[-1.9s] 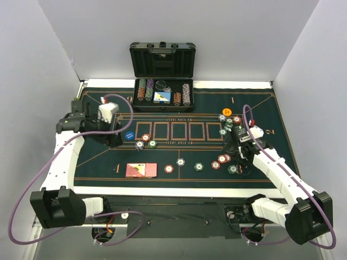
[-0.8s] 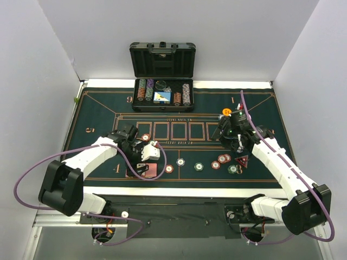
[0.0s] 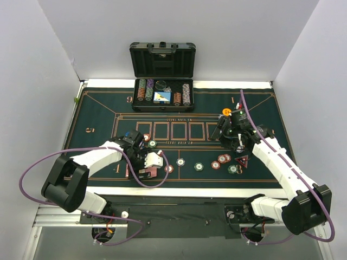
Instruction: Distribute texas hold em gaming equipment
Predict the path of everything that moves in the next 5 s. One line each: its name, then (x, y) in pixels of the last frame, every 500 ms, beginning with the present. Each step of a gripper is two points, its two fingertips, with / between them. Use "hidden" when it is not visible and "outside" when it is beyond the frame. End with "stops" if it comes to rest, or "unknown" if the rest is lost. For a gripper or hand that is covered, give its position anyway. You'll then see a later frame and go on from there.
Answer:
red card deck in box: (141, 170) (142, 168) (148, 151) (153, 141) (153, 143) (153, 143) (155, 140) (153, 139) (150, 141) stops
left gripper: (142, 178)/(142, 163) (142, 175)/(143, 161) (148, 158)/(147, 145) (152, 147)/(151, 135) (152, 148)/(151, 136) (152, 148)/(151, 136) (150, 146)/(149, 133) (145, 146)/(144, 133) (142, 148)/(141, 135) stops
right gripper: (210, 138)/(224, 146) (200, 138)/(215, 145) (179, 136)/(192, 146) (162, 135)/(173, 146) (157, 135)/(162, 146) (154, 135)/(159, 145) (153, 133)/(157, 140) (150, 134)/(154, 139) (147, 135)/(151, 139) stops

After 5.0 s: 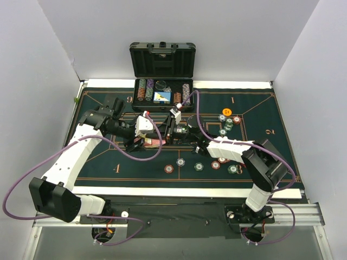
red-backed playing card: hidden (155, 141) (155, 140) (156, 140) (161, 140) (164, 140) (164, 140) (165, 139) (168, 138) (176, 130) hidden
right gripper: (147, 135)/(151, 139) (157, 131)/(161, 139) (158, 137)/(162, 142) (159, 141)/(161, 142) (164, 139)/(166, 141) (168, 139)/(170, 141) (168, 138)/(173, 143) (167, 139)/(171, 143) (170, 139)/(171, 140) (179, 129)/(180, 131) (168, 120)/(169, 122)

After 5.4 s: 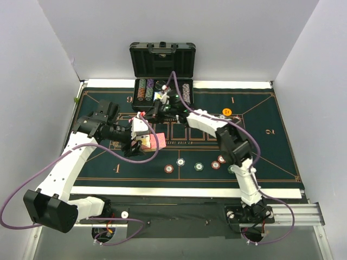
red-backed playing card: (155, 141) (155, 141) (155, 141) (155, 141) (155, 141) (155, 141) (155, 141) (158, 140) (159, 140) (159, 140) (163, 138)
right gripper: (144, 116)/(145, 119) (144, 117)/(148, 122) (147, 115)/(155, 123) (155, 113)/(167, 122) (166, 124)/(178, 135) (157, 136)/(166, 145) (157, 138)/(162, 143) (162, 136)/(164, 138) (160, 135)/(168, 140) (158, 136)/(163, 140) (162, 135)/(164, 138)

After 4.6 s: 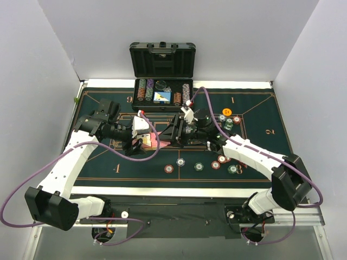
red-backed playing card: (159, 140) (164, 138) (168, 136) (180, 128) (215, 106) (210, 111) (204, 116) (201, 120) (201, 120) hidden hidden
right gripper: (158, 136)/(161, 140) (163, 135)/(165, 138) (167, 134)/(169, 136) (181, 126)/(183, 127) (215, 104)/(217, 106) (212, 106)/(217, 110) (208, 108)/(216, 115) (198, 111)/(209, 119) (175, 120)/(187, 130) (159, 136)/(168, 144) (161, 136)/(165, 139)

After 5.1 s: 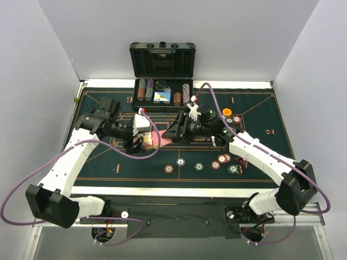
red-backed playing card with black pips: (160, 138) (164, 137) (169, 135) (181, 128) (197, 118) (197, 112) stops
right gripper: (162, 135)/(164, 138) (169, 133)/(170, 135) (177, 130)/(179, 132) (191, 132)/(196, 135) (207, 147)/(220, 152) (199, 123)/(213, 128) (193, 113)/(205, 117) (196, 111)/(206, 114) (204, 104)/(211, 109) (197, 110)/(205, 114) (191, 115)/(198, 119)

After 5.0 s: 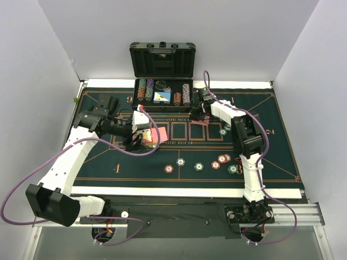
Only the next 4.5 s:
red-backed playing card with black pips: (197, 112) (203, 105) (206, 97) stops
right gripper: (190, 116)/(198, 119) (201, 108)/(205, 111) (205, 99)/(210, 104) (202, 101)/(210, 108) (176, 115)/(189, 126) (158, 136)/(167, 145) (162, 133)/(173, 142) (166, 130)/(178, 139) (159, 133)/(165, 138) (160, 135)/(162, 137)

